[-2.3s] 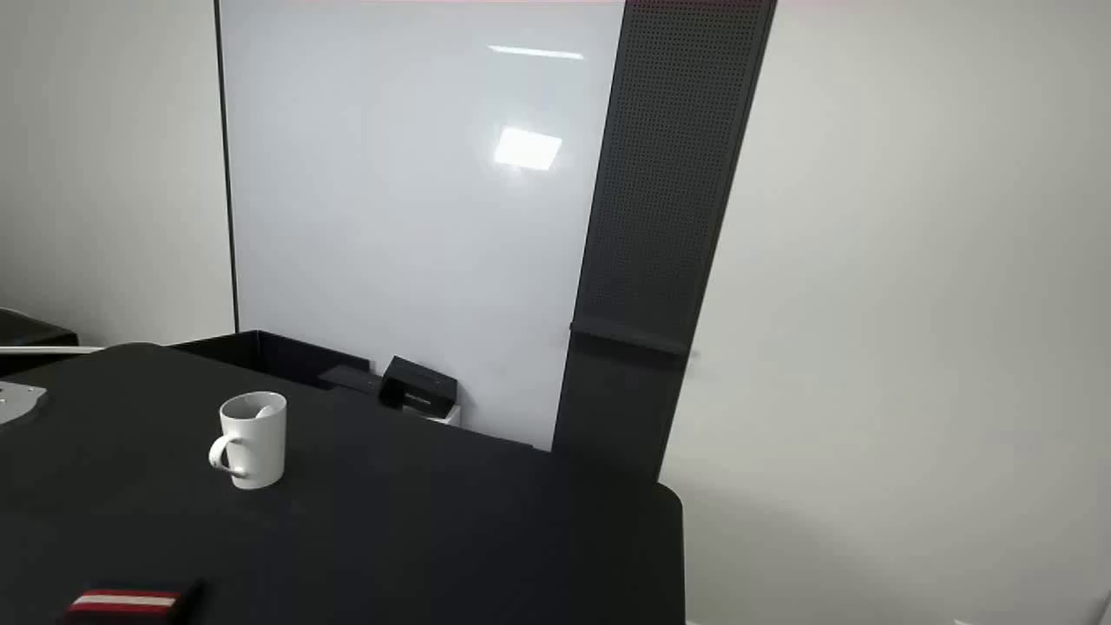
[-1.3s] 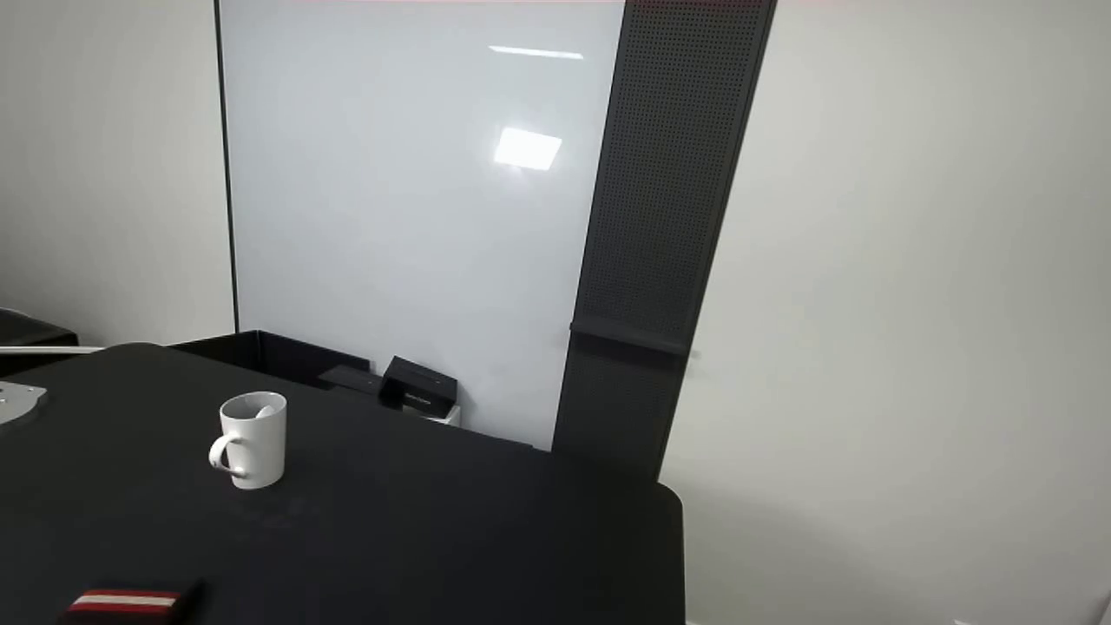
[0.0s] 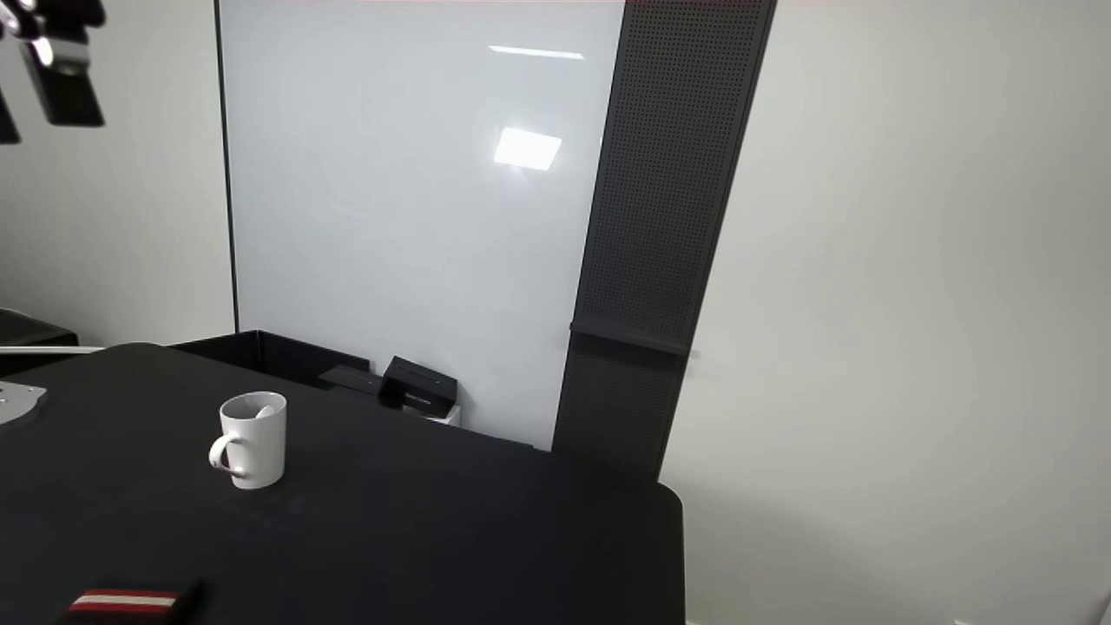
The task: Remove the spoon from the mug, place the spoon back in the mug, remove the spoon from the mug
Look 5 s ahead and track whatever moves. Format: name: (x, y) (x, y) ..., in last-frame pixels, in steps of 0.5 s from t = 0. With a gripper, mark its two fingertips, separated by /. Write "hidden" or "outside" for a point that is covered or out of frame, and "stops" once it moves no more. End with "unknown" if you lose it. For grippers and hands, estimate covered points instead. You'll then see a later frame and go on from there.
gripper: (84, 123)/(7, 139) (268, 174)/(196, 178) (356, 198)/(300, 194) (337, 223)/(301, 206) (304, 236)/(271, 215) (305, 244)/(272, 223) (311, 295)/(280, 272) (300, 344)/(270, 318) (296, 378)/(265, 350) (296, 383)/(265, 355) (289, 413)/(259, 384)

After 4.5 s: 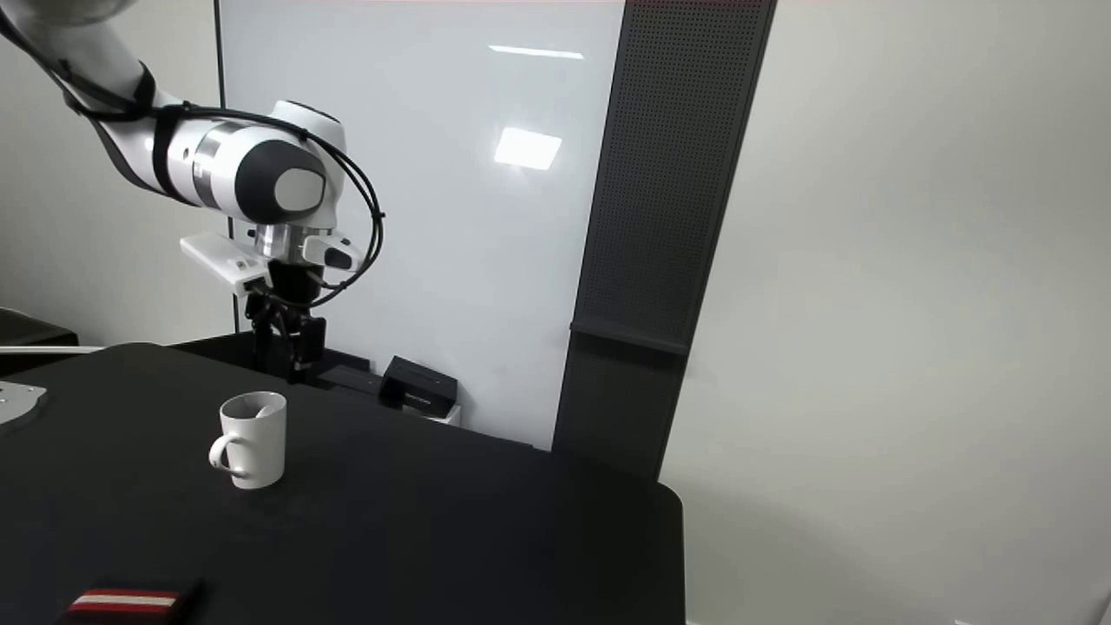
white plastic spoon: (253, 437) (253, 437) (253, 437) (253, 437) (255, 436) (261, 424) (268, 390) (265, 348) (255, 317) (266, 308) (299, 328)
gripper: (296, 382)/(265, 354) (289, 412)/(259, 383) (288, 419)/(257, 390) (275, 419)/(255, 400) (266, 412)/(262, 408) (274, 396)/(273, 396) (279, 362)/(278, 361) (281, 317)/(280, 316) (264, 284)/(264, 284) (276, 281)/(275, 281) (309, 299)/(309, 298)

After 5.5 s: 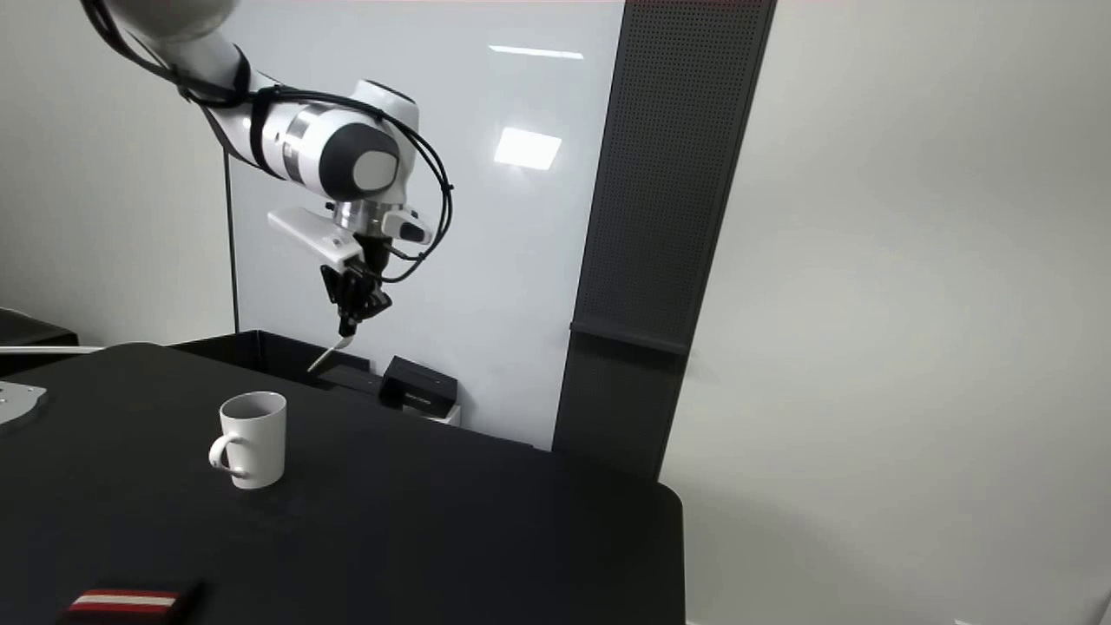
white plastic spoon: (332, 352) (345, 386) (358, 419) (363, 447) (363, 458) stops
gripper: (350, 336)/(349, 336) (374, 376)/(373, 376) (382, 412)/(381, 411) (389, 423)/(380, 416) (404, 410)/(382, 390) (402, 395)/(387, 371) (373, 401)/(378, 376) (365, 422)/(384, 396) (358, 436)/(377, 406) (362, 453)/(382, 422) (357, 471)/(377, 439)

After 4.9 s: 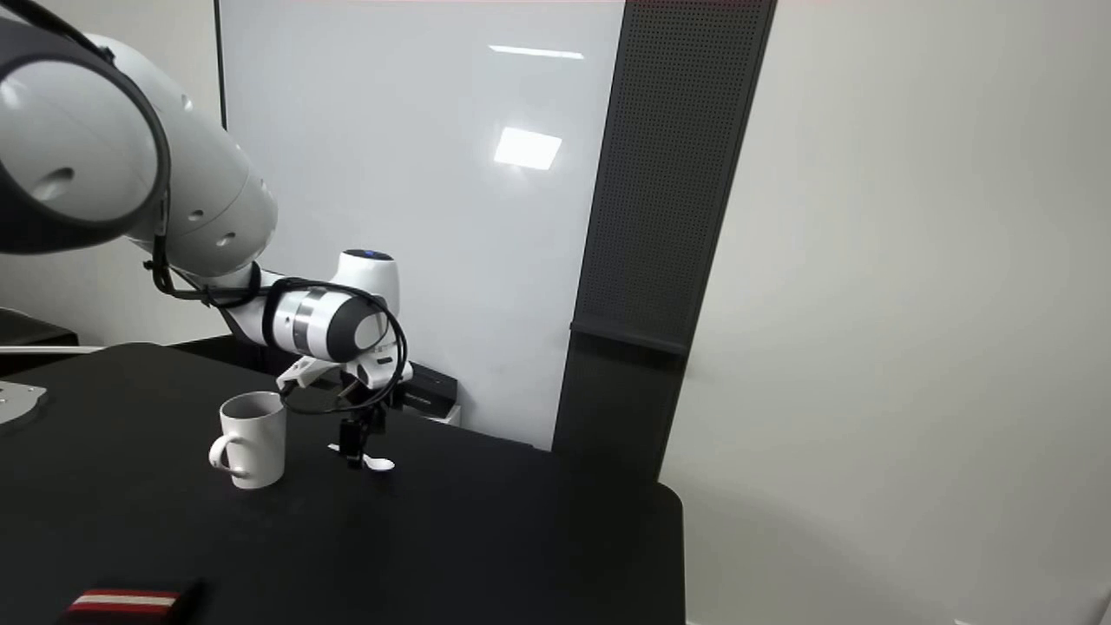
white plastic spoon: (363, 458) (363, 458) (362, 460) (359, 462) (364, 449) (368, 406) (356, 344) (338, 343) (320, 344) (304, 358) (291, 370)
gripper: (358, 467)/(378, 435) (350, 478)/(371, 446) (347, 480)/(362, 451) (353, 472)/(358, 460) (358, 461)/(359, 460) (370, 408)/(370, 407) (355, 346)/(355, 345) (336, 333)/(336, 333) (320, 346)/(319, 346) (303, 360)/(302, 359) (288, 373)/(287, 373)

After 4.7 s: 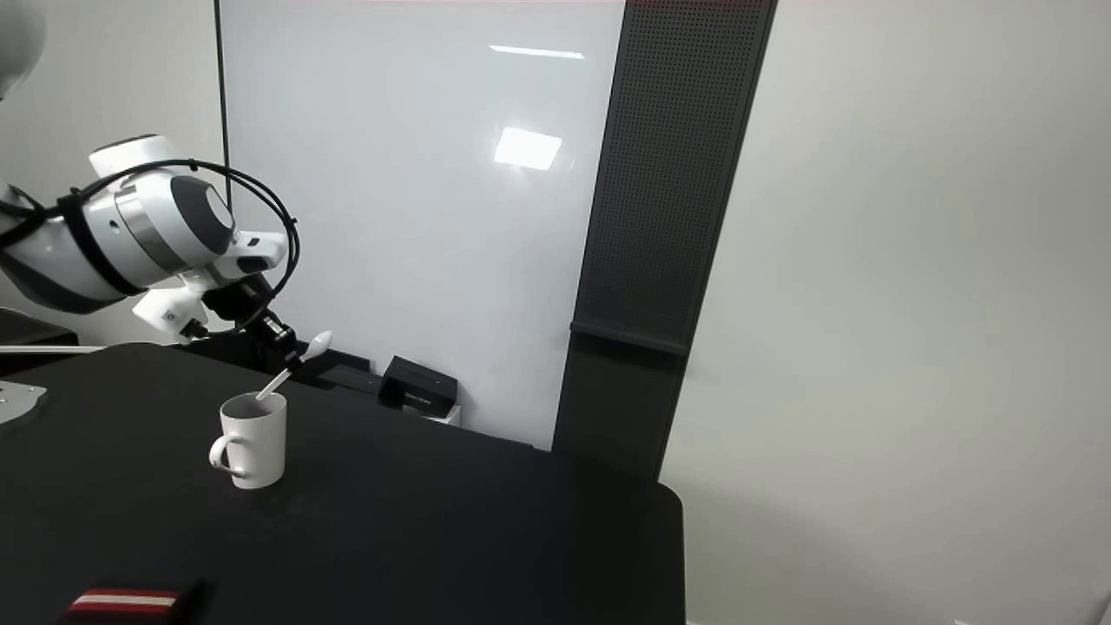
white plastic spoon: (297, 363) (286, 376) (276, 389) (274, 392) (276, 387) (257, 425) (250, 431) stops
gripper: (296, 366)/(295, 365) (283, 379)/(283, 378) (277, 390)/(276, 389) (276, 393)/(274, 392) (275, 389)/(272, 387) (281, 394)/(264, 381) (268, 389)/(244, 368) (272, 373)/(246, 356) (278, 368)/(249, 359) (276, 372)/(245, 367) (278, 380)/(245, 378)

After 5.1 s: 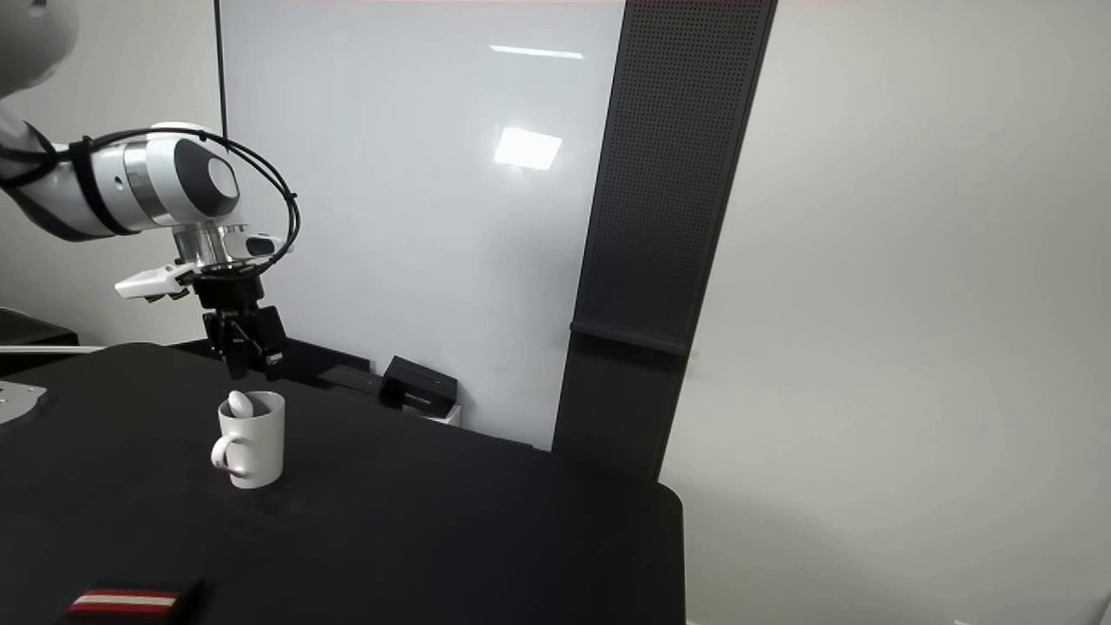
gripper: (276, 379)/(243, 377) (270, 375)/(236, 374) (269, 383)/(235, 382) (266, 386)/(231, 386) (268, 389)/(233, 389) (271, 390)/(236, 390) (273, 390)/(239, 391) (267, 397)/(250, 397) (263, 399)/(263, 399) (269, 400)/(258, 400) (275, 391)/(247, 392)

